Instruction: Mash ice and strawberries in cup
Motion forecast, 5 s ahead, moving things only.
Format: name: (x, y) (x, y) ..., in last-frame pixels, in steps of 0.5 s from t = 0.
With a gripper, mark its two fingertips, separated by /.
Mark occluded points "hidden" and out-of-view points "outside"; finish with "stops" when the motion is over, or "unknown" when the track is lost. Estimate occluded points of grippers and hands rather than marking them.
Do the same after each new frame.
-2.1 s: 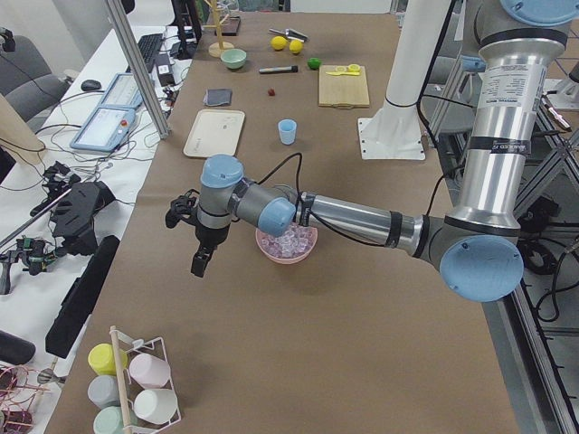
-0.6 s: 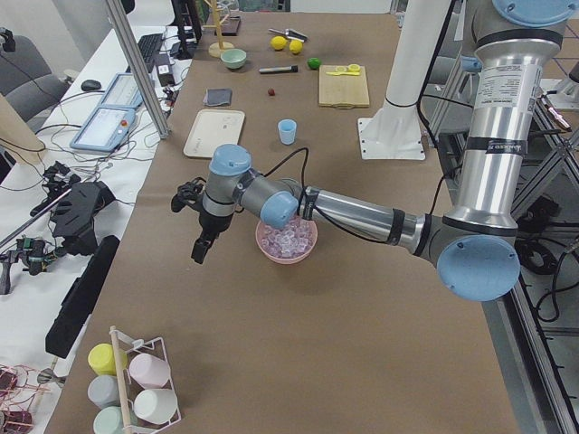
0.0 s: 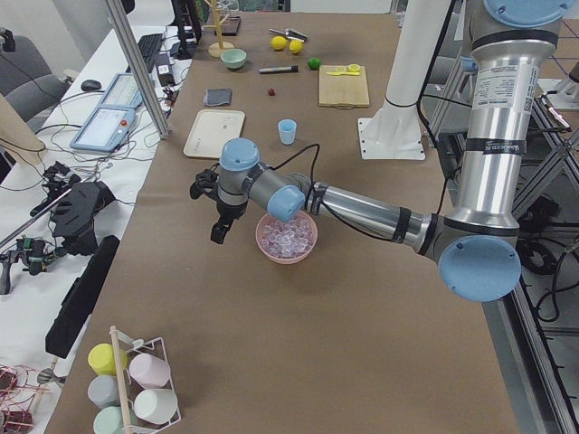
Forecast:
clear ice cube: (279, 241) (279, 241) (279, 241) (279, 241) (279, 241) (279, 241) (271, 226) (260, 206) (250, 187) (253, 165) (261, 142)
robot's left gripper: (223, 240)/(239, 217) (240, 232)/(258, 213) (256, 237)/(277, 222) (271, 236)/(293, 223) (276, 237)/(297, 226) (284, 243)/(297, 236) (286, 239)/(293, 235) (281, 227)/(288, 223) (259, 190)/(266, 186) (256, 152)/(262, 147) (265, 129)/(270, 124)

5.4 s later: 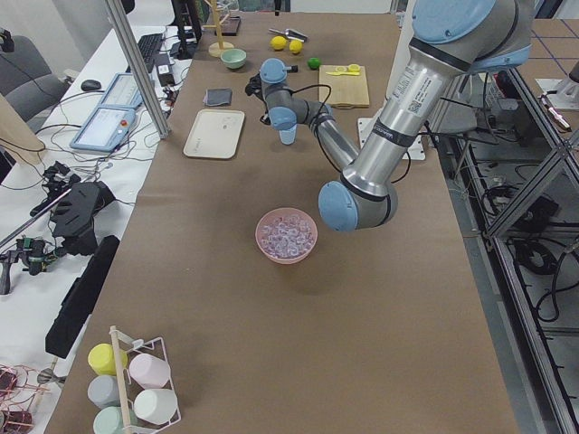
clear ice cube: (267, 125) (273, 123) (280, 121) hidden hidden hidden hidden hidden hidden hidden hidden
robot's left gripper: (271, 124)/(276, 119) (281, 120)/(285, 115) (281, 119)/(285, 114) (279, 121)/(283, 115) (274, 122)/(286, 108) (261, 129)/(275, 114) (250, 154)/(267, 139) (246, 189)/(266, 177) (250, 213)/(272, 202) (258, 230)/(281, 221) (267, 233)/(289, 225)

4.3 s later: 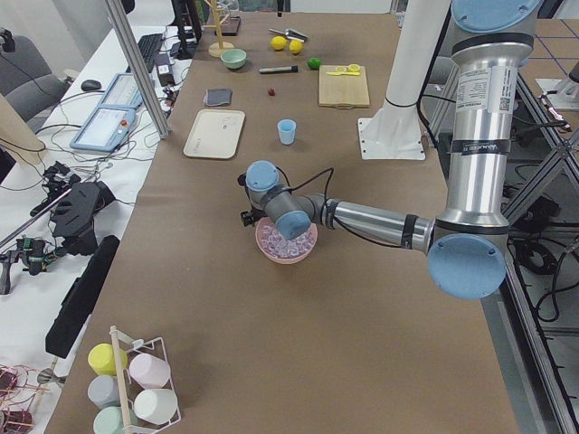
robot's left gripper: (253, 224)/(276, 215) (263, 233)/(285, 224) (271, 234)/(292, 226) (279, 238)/(297, 231) (278, 237)/(296, 230) (281, 239)/(295, 234) (284, 236)/(291, 233) (277, 217)/(285, 214) (263, 184)/(269, 180) (262, 155)/(268, 150) (268, 131)/(272, 127)

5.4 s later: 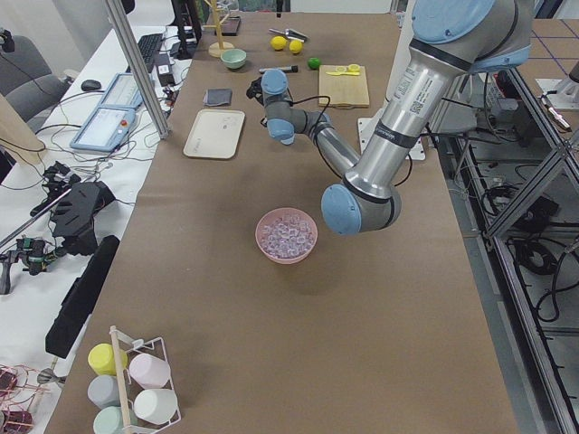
robot's left gripper: (272, 124)/(276, 120) (277, 123)/(281, 118) (281, 123)/(285, 119) (281, 123)/(285, 119) (280, 124)/(284, 119) (276, 126)/(289, 112) (266, 132)/(280, 117) (258, 154)/(276, 140) (258, 183)/(279, 171) (260, 209)/(282, 199) (263, 225)/(284, 217)

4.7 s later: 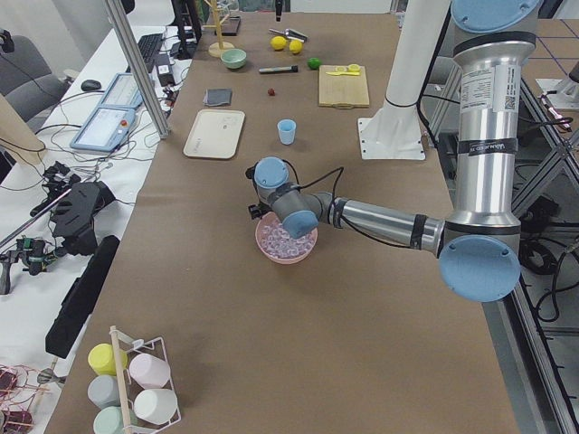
robot's left gripper: (261, 216)/(283, 207) (264, 228)/(286, 220) (271, 230)/(290, 223) (275, 232)/(294, 225) (279, 234)/(296, 228) (282, 234)/(295, 230) (287, 233)/(291, 232) (286, 230)/(287, 230) (276, 235)/(289, 230) (270, 241)/(294, 231) (271, 246)/(294, 237)

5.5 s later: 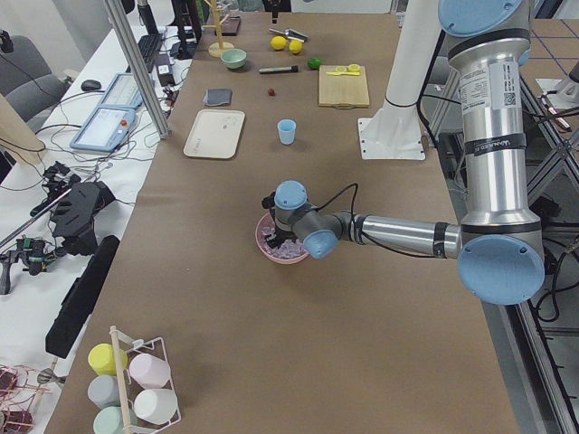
robot's left gripper: (277, 248)/(293, 241) (281, 242)/(292, 237) (281, 223)/(287, 220) (266, 187)/(271, 184) (261, 145)/(265, 141) (270, 121)/(274, 117) (277, 118)/(281, 114) (279, 120)/(283, 117) (280, 122)/(285, 118) (276, 127)/(291, 114) (250, 144)/(266, 133)

